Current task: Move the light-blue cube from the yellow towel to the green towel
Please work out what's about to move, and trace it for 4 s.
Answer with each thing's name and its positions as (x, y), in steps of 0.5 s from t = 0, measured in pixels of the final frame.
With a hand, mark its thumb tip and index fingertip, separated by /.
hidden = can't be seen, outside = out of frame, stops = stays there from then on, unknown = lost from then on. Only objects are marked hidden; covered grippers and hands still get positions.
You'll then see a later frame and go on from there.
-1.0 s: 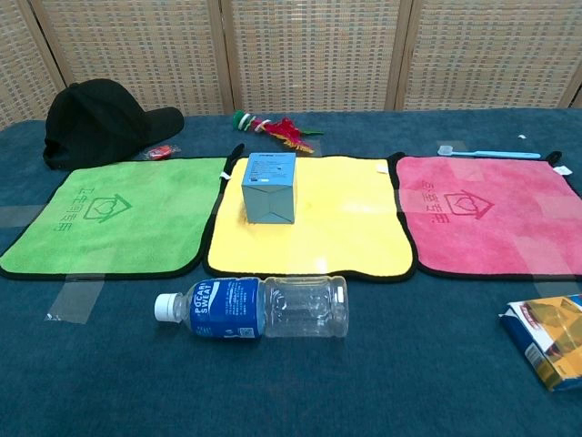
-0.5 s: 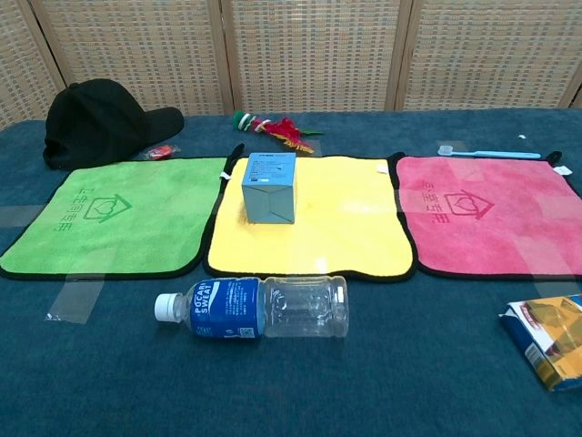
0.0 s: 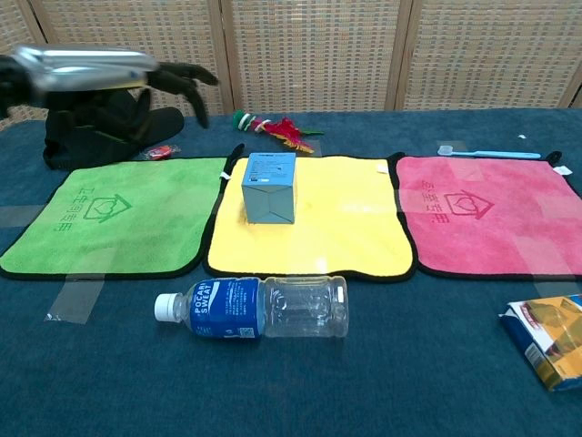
light-blue cube box: (269, 188) (269, 188) (269, 188) (244, 193) (217, 188) (191, 182) (161, 179) (140, 177) (150, 179)
five-fingered robot hand: (138, 137)/(206, 127) (286, 166)/(335, 156) (287, 188)/(316, 198) (249, 188)/(274, 200) (221, 183)/(246, 194) (193, 178)/(218, 187) (158, 173)/(184, 182) (131, 168)/(164, 175) (136, 147)/(186, 97)

